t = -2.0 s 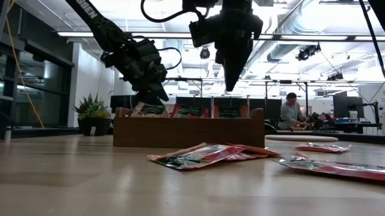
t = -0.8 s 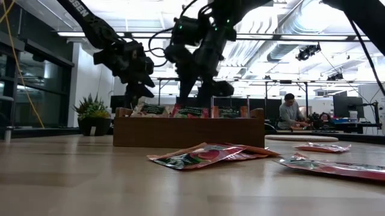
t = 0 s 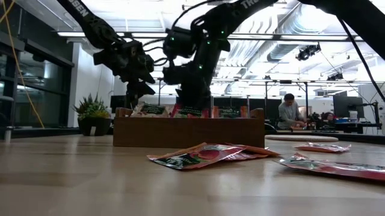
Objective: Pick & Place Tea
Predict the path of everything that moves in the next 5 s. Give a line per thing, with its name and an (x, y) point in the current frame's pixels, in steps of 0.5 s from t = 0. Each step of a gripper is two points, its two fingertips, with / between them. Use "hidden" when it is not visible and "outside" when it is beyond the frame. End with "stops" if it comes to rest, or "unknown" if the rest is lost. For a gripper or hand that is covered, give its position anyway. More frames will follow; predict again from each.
red tea packet: hidden hidden hidden hidden hidden hidden (187, 69) (184, 62) stops
robot's left gripper: (154, 92)/(154, 82) (154, 93)/(154, 83) (154, 93)/(155, 83) (154, 93)/(155, 83) (154, 94)/(155, 84) (155, 94)/(155, 84) (169, 67)/(167, 55) (179, 52)/(178, 41) (180, 60)/(180, 50) (179, 62)/(180, 52) (182, 66)/(184, 57)
robot's right gripper: (181, 125)/(186, 126) (180, 136)/(182, 135) (182, 144)/(185, 144) (188, 147)/(191, 146) (193, 140)/(194, 140) (196, 99)/(196, 99) (195, 70)/(195, 70) (190, 64)/(191, 64) stops

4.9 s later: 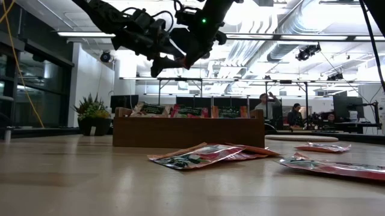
red tea packet: (182, 62) (182, 63) (182, 64) (181, 70) (185, 72) (191, 70) (191, 83) (190, 96) (189, 118) (190, 125) (190, 125)
robot's left gripper: (182, 65)/(184, 56) (182, 66)/(184, 59) (182, 62)/(182, 62) (179, 67)/(179, 67) (182, 67)/(182, 67) (186, 65)/(186, 65) (186, 82)/(186, 82) (184, 95)/(184, 95) (182, 113)/(182, 113) (182, 117)/(182, 115) (182, 104)/(183, 100)
robot's right gripper: (188, 64)/(189, 64) (188, 64)/(188, 64) (185, 65)/(187, 65) (196, 34)/(204, 35) outside outside outside outside stops

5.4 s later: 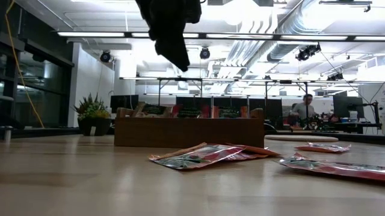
orange tea packet: (322, 148) (322, 148) (322, 148) (322, 148) (322, 148) (322, 148) (322, 148) (322, 148) (317, 148) (312, 148) (297, 143)
robot's left gripper: (186, 71)/(188, 66) (159, 56)/(162, 49) (152, 52)/(156, 40) (168, 46)/(171, 32) (172, 50)/(173, 37) (172, 49)/(172, 36) (173, 49)/(172, 37) (173, 49)/(171, 36) (172, 49)/(171, 36) (169, 52)/(167, 40) (169, 52)/(167, 40)
robot's right gripper: outside outside (308, 20)/(308, 32) (325, 110)/(337, 119) (332, 127)/(347, 136) (335, 126)/(358, 138) (330, 133)/(359, 145) (328, 142)/(358, 154) (318, 144)/(347, 157) (327, 153)/(339, 157) (321, 150)/(321, 150)

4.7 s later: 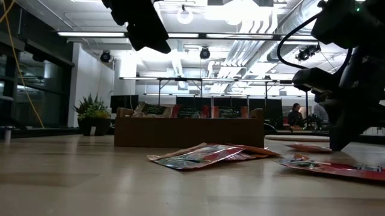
orange tea packet: (310, 148) (289, 140) (275, 110) (258, 62) (242, 53) (227, 54) (225, 67) (230, 89) (233, 106) (232, 116) (231, 124)
robot's left gripper: (169, 52)/(167, 40) (169, 52)/(167, 40) (167, 53)/(165, 41) (171, 58)/(170, 47) stops
robot's right gripper: (331, 155)/(332, 155) (310, 138)/(310, 138) (293, 102)/(293, 102) (273, 52)/(273, 52) (259, 19)/(259, 19) (237, 35)/(237, 35) (239, 56)/(239, 56) (245, 76)/(245, 76) (248, 93)/(248, 93) (245, 95)/(245, 95) (243, 90)/(245, 94)

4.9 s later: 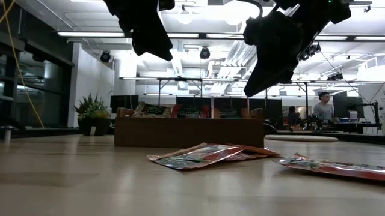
orange tea packet: (335, 167) (335, 167) (335, 167) (332, 167) (328, 167) (325, 167) (325, 167) (328, 168) (332, 169) (336, 171) (319, 163)
robot's left gripper: (171, 59)/(171, 49) (170, 60)/(170, 49) (170, 58)/(169, 48) (167, 60)/(164, 49) (166, 60)/(163, 49) (166, 60)/(163, 49) (166, 60)/(163, 49) (166, 61)/(162, 51) stops
robot's right gripper: (244, 93)/(245, 96) (251, 65)/(254, 76) (300, 41)/(298, 61) (299, 119)/(299, 132) (298, 153)/(299, 164) (290, 125)/(290, 139) (295, 147)/(295, 156) (284, 167)/(284, 174) (308, 179)/(303, 184) (320, 187)/(314, 189) (313, 185)/(313, 185)

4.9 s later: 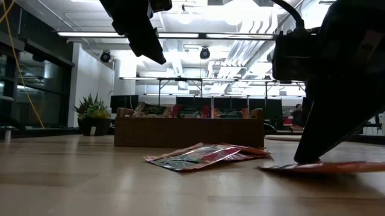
orange tea packet: (327, 167) (286, 150) (242, 83) (236, 80) (230, 76) (226, 75) (229, 86) (233, 101) (230, 114) (230, 125) (230, 127)
robot's right gripper: (319, 190)/(318, 190) (270, 130)/(270, 130) (244, 60)/(244, 60) (232, 50)/(232, 50) (231, 48)/(231, 48) (231, 53)/(231, 53) (232, 64)/(232, 64) (233, 82)/(233, 82) (234, 91)/(234, 91) (228, 81)/(234, 87) (244, 58)/(242, 72)

